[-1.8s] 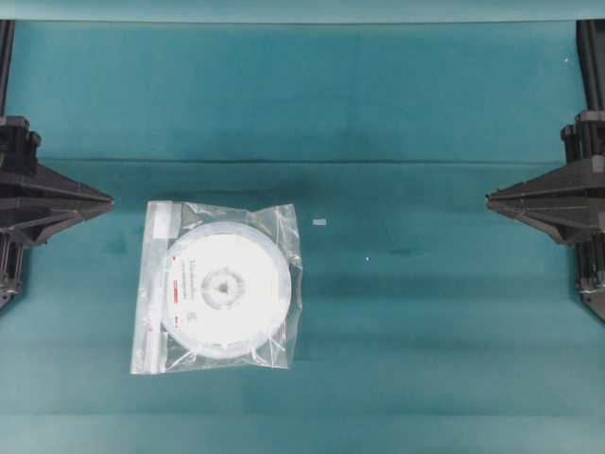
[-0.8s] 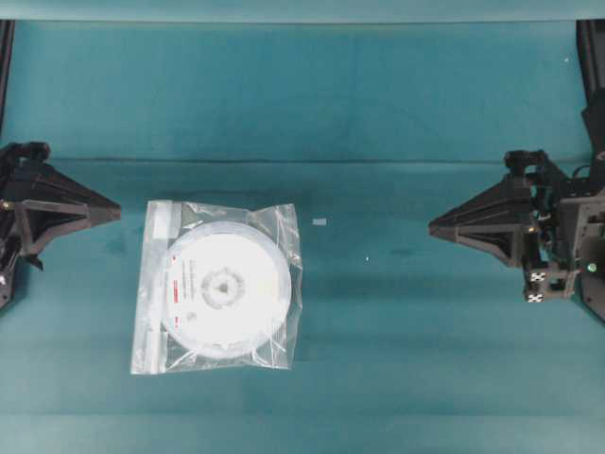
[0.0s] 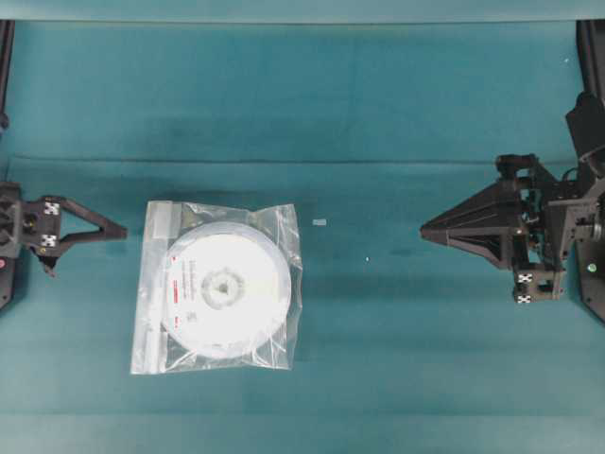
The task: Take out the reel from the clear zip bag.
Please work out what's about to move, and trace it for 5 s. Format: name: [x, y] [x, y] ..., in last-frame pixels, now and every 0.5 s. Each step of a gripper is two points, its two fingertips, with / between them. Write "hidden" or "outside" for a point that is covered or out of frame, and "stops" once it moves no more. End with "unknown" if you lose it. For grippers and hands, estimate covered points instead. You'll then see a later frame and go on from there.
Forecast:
robot's left gripper: [126, 230]/[126, 230] [118, 246]/[120, 247] [107, 245]/[129, 255] [123, 256]/[145, 268] [147, 258]/[168, 271] [151, 263]/[154, 265] stops
robot's right gripper: [430, 230]/[430, 228] [430, 230]/[430, 227] [430, 230]/[430, 228] [429, 230]/[429, 228] [429, 230]/[429, 228] [428, 230]/[428, 228] [409, 246]/[412, 237] [366, 265]/[388, 240] [319, 275]/[350, 256] [281, 280]/[314, 261] [267, 282]/[300, 263]

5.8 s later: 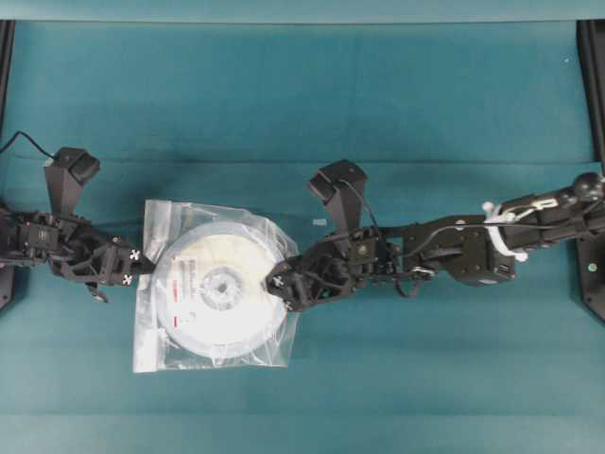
white reel: [221, 290] [220, 292] [219, 294] [232, 294] [268, 291] [302, 290] [329, 288] [355, 287] [378, 287] [386, 287] [384, 287]
robot's right gripper: [255, 287]/[290, 268] [252, 288]/[284, 271] [275, 277]/[283, 274] [288, 276]/[295, 272] [327, 274]/[334, 271] [362, 271]/[368, 268] [389, 268]/[394, 266] [419, 267]/[422, 266] [439, 268]/[441, 267] [446, 269]/[449, 268] [436, 269]/[449, 263]

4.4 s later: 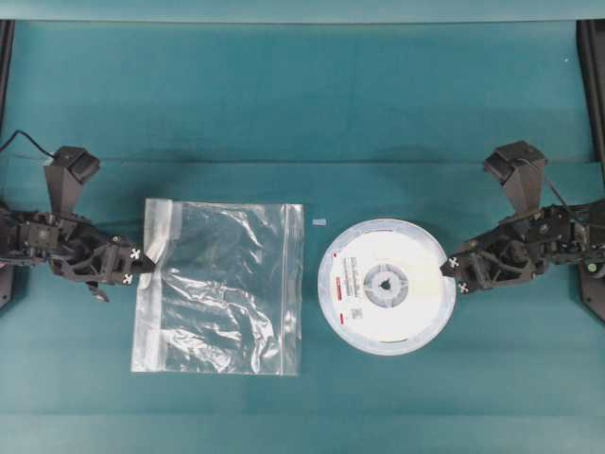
robot's left gripper: [154, 261]/[155, 262] [155, 261]/[155, 262] [155, 261]/[155, 261] [145, 251]/[166, 261] [142, 248]/[167, 262] [140, 225]/[152, 251] [130, 214]/[129, 257] [132, 215]/[125, 265] [132, 211]/[123, 268] [120, 203]/[109, 268] [119, 202]/[108, 267]
robot's right gripper: [446, 269]/[449, 268] [441, 268]/[446, 265] [423, 275]/[459, 259] [422, 271]/[456, 256] [420, 269]/[451, 251] [417, 257]/[441, 231] [429, 251]/[444, 214] [452, 245]/[456, 193] [473, 239]/[474, 182] [498, 235]/[495, 167] [502, 233]/[499, 164]

